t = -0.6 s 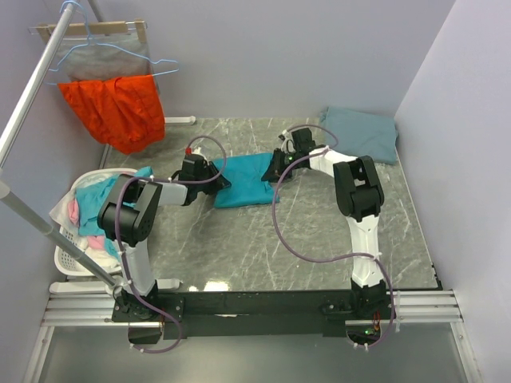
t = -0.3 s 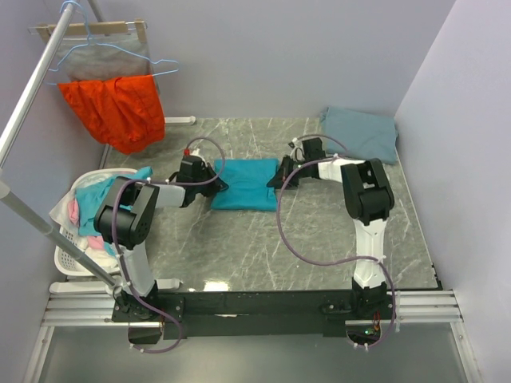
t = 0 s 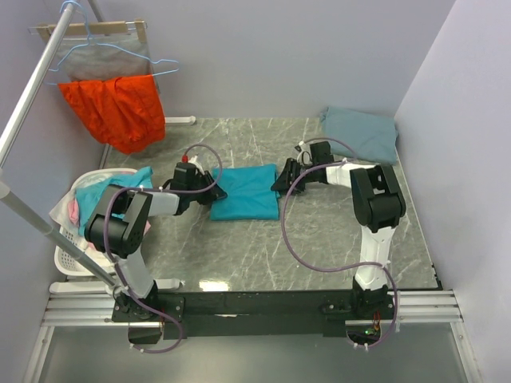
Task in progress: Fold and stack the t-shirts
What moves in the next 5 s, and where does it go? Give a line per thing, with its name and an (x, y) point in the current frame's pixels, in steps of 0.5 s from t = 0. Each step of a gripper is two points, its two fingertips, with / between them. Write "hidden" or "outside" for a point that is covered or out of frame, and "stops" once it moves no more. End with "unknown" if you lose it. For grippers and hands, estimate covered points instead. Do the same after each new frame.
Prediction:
folded teal t-shirt: (244, 193) (244, 194) (243, 194) (231, 193) (240, 185) (300, 138) (335, 111) (338, 102) (347, 109) (357, 128) (359, 136)
robot's left gripper: (222, 196)/(226, 194) (210, 193)/(225, 187) (206, 192)/(222, 184) (209, 192)/(224, 185) (209, 193)/(224, 186) (208, 174)/(224, 167) (210, 176)/(226, 169) (212, 174)/(228, 167) (213, 173)/(229, 166) (216, 174)/(232, 167) (217, 178)/(233, 172)
robot's right gripper: (272, 188)/(277, 191) (278, 184)/(287, 188) (262, 193)/(271, 196) (245, 194)/(250, 197) (253, 188)/(253, 188) (314, 116)/(314, 116) (353, 100)/(353, 100) (343, 82)/(343, 82) (361, 87)/(361, 87) (354, 130)/(359, 133) (354, 140)/(369, 151)

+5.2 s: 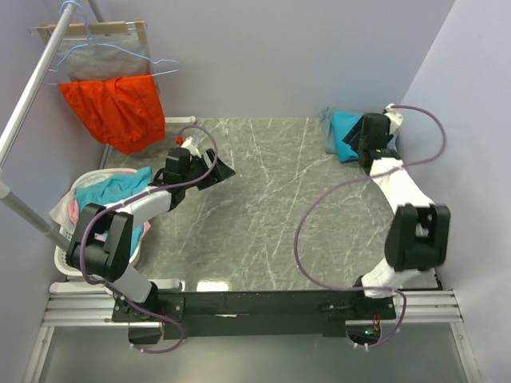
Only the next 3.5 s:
robot's left gripper: (218, 179)/(234, 172) (220, 180)/(235, 173) (219, 184)/(234, 177) (214, 177)/(231, 171) (214, 177)/(231, 171) (211, 177)/(228, 170) (173, 171)/(197, 159) (149, 197)/(173, 180)
robot's right gripper: (350, 137)/(365, 147) (332, 140)/(345, 148) (324, 147)/(337, 155) (332, 123)/(346, 131) (327, 139)/(341, 148) (326, 148)/(341, 157) (304, 141)/(324, 145) (289, 197)/(308, 200)

